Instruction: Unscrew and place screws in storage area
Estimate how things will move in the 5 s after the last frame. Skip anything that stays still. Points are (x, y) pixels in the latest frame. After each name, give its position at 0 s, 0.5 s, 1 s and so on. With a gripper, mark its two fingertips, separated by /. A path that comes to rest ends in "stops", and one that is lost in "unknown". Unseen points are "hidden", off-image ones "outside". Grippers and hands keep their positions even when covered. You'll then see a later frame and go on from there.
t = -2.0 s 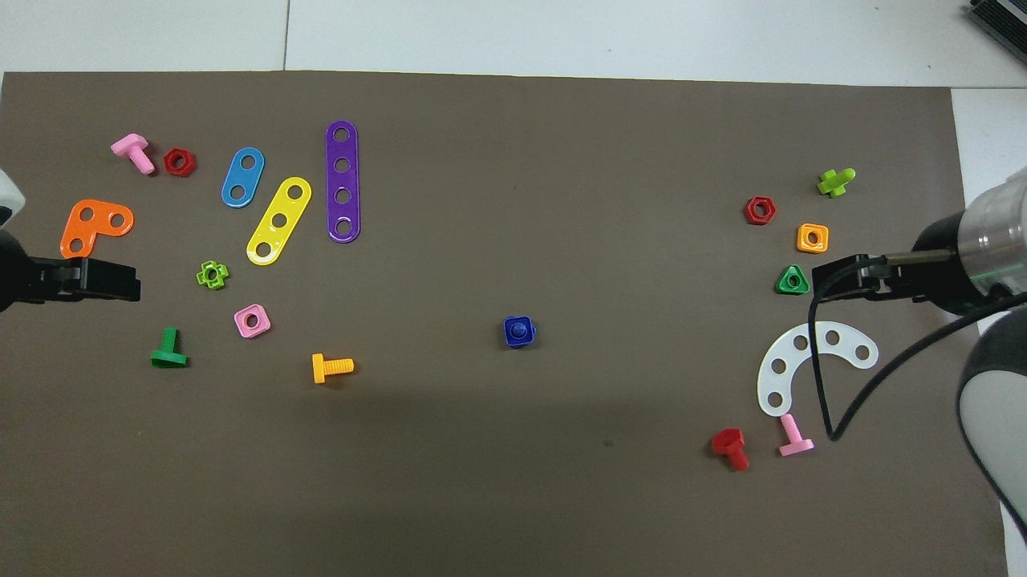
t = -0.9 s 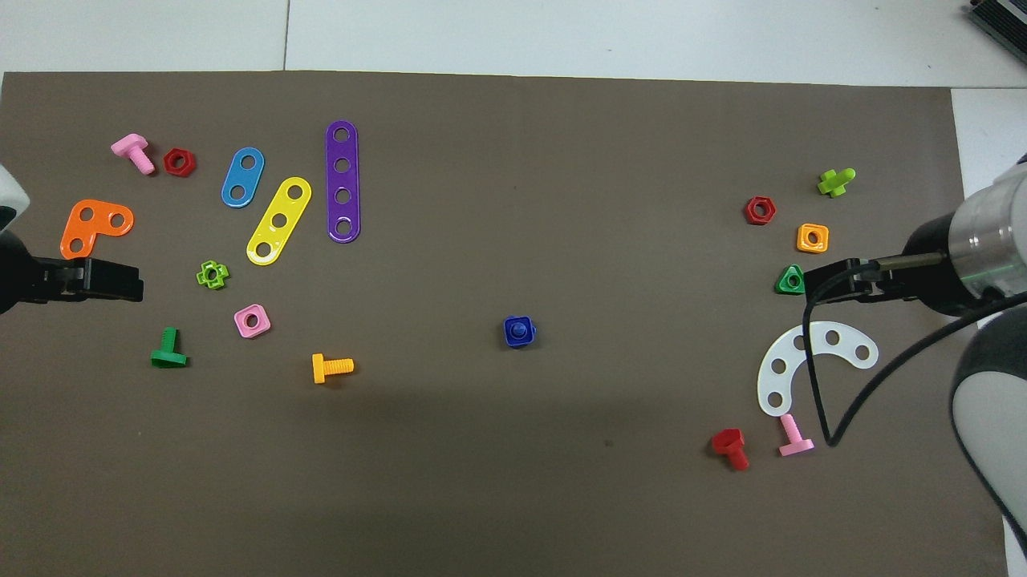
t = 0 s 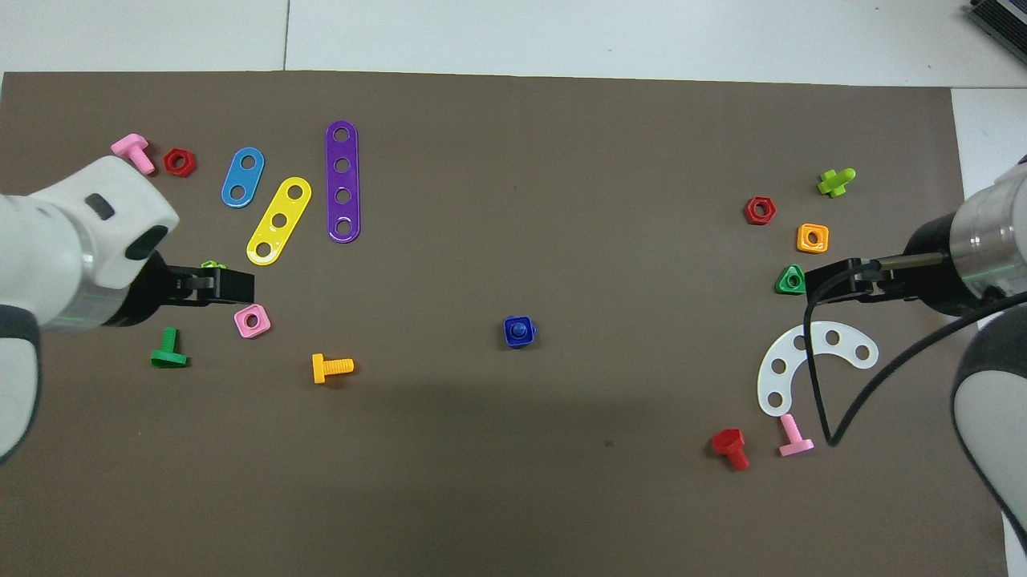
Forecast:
robot's left gripper: (241, 290)/(158, 292) (352, 309)/(276, 309) (451, 300)/(384, 301) (491, 299)/(427, 298) (527, 306)/(469, 303) (541, 312)/(485, 308) (552, 310)/(496, 304) (550, 314)/(495, 309) (543, 324)/(492, 319) (532, 325)/(501, 322) (529, 325)/(502, 322)

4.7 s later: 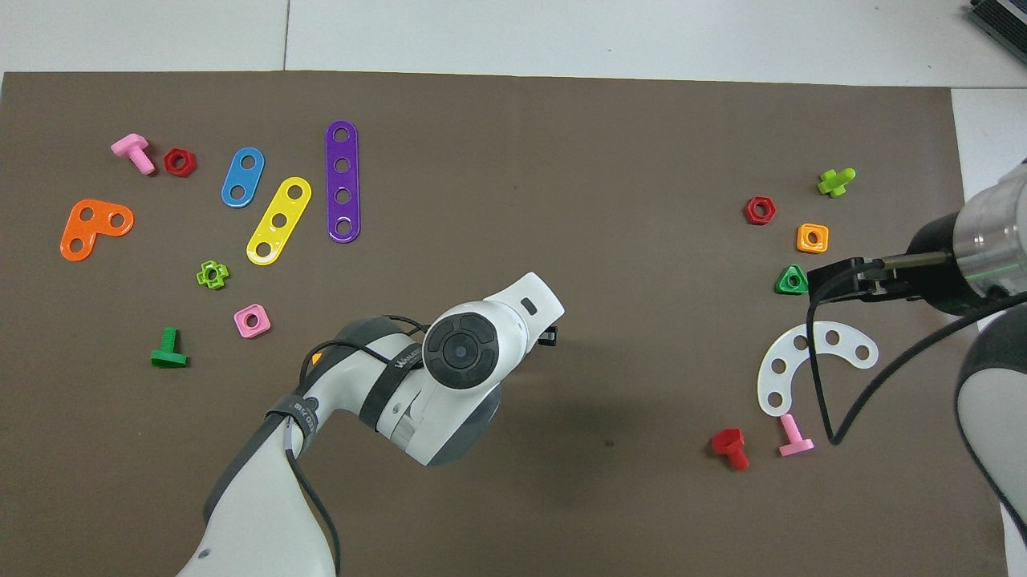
blue square nut: hidden (536, 327) (487, 310) (433, 294) (358, 284) (311, 295) (308, 305) stops
robot's left gripper: (530, 325)/(502, 322) (538, 322)/(510, 321) (517, 291)/(486, 294) (448, 283)/(418, 286) (373, 272)/(344, 276) (320, 285)/(293, 286) (320, 296)/(275, 295) (282, 312)/(227, 311) (203, 334)/(142, 334) (128, 334)/(54, 333) (78, 316)/outside
robot's right gripper: (906, 290)/(816, 294) (906, 290)/(816, 294) (906, 291)/(816, 295) (847, 283)/(763, 287) (738, 296)/(662, 299) (641, 304)/(573, 304) (567, 317)/(509, 317) (553, 329)/(501, 331) (548, 331)/(508, 333) (543, 329)/(510, 331) (537, 326)/(525, 326)

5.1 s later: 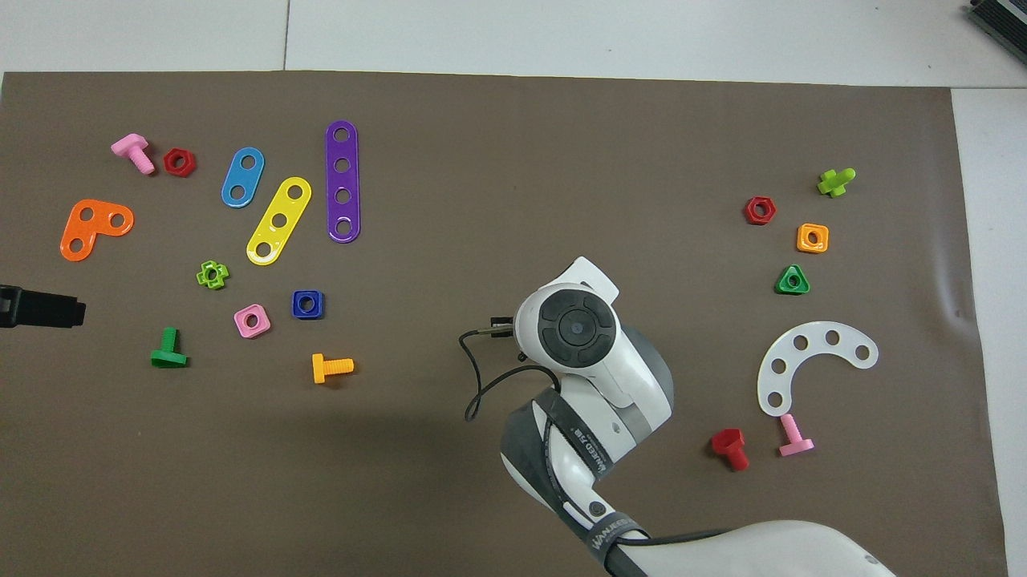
blue triangular-head screw: hidden (616, 297) (666, 293) (719, 289) (745, 287) stops
robot's left gripper: (69, 311)/outside (81, 304)/outside (98, 300)/(7, 291) (108, 288)/(19, 279) (92, 290)/(3, 285) stops
robot's right gripper: (540, 323)/(529, 323) (629, 289)/(617, 289) (741, 279)/(729, 279) (758, 283)/(747, 283) (770, 281)/(737, 283) (832, 260)/(767, 263) (912, 264)/(832, 267) (944, 255)/(856, 259) (937, 259)/(850, 264) (931, 268)/(845, 272) (923, 268)/(836, 274)

